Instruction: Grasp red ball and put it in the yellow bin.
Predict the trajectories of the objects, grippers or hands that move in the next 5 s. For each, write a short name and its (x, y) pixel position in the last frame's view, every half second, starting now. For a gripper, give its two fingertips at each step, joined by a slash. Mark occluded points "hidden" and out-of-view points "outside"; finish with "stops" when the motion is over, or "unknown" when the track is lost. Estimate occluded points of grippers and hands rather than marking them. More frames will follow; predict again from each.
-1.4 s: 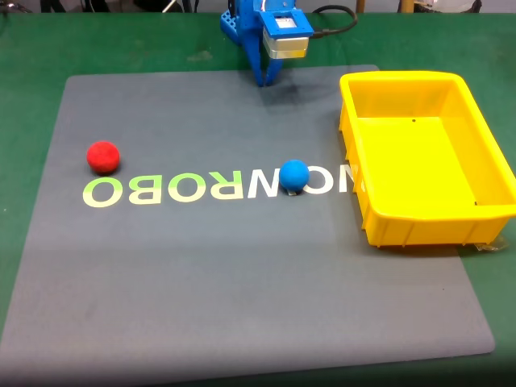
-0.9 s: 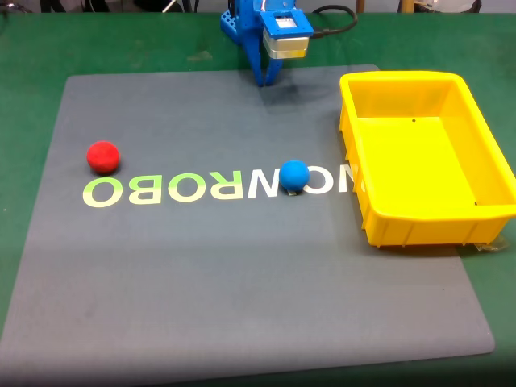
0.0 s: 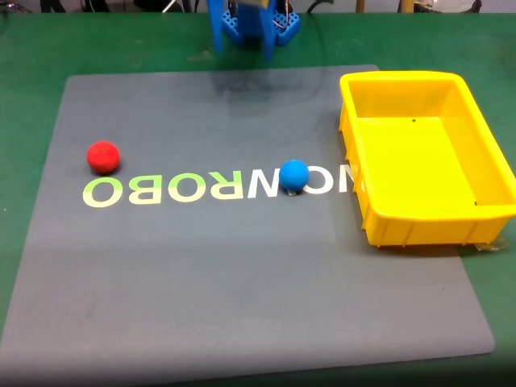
red ball: (103, 157) (103, 157) (103, 157) (103, 157) (103, 157) (99, 156) (97, 150) (103, 131) (289, 106) (428, 87) (438, 145)
blue robot gripper: (218, 52)/(268, 60) (145, 48)/(199, 64) (113, 74)/(167, 93) (95, 110)/(151, 128) (80, 142)/(135, 160) (80, 156)/(120, 170) (83, 156)/(111, 168) (88, 140)/(117, 151) (271, 123)/(310, 123) (418, 106)/(445, 100) (422, 106)/(465, 88)

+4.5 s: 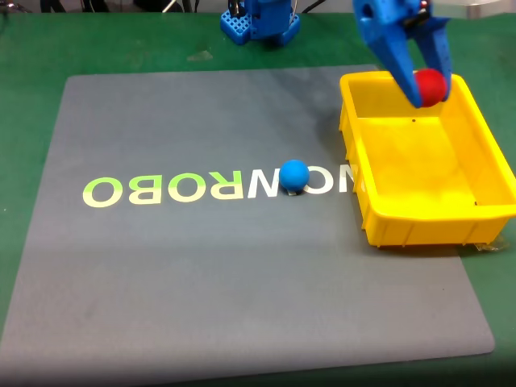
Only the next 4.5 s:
red ball: (428, 87) (438, 145) (449, 180) (453, 165) stops
blue robot gripper: (418, 106)/(445, 100) (422, 106)/(465, 88) (421, 98)/(475, 74) (315, 60)/(344, 55) (260, 82)/(270, 81) (250, 89)/(257, 88) stops

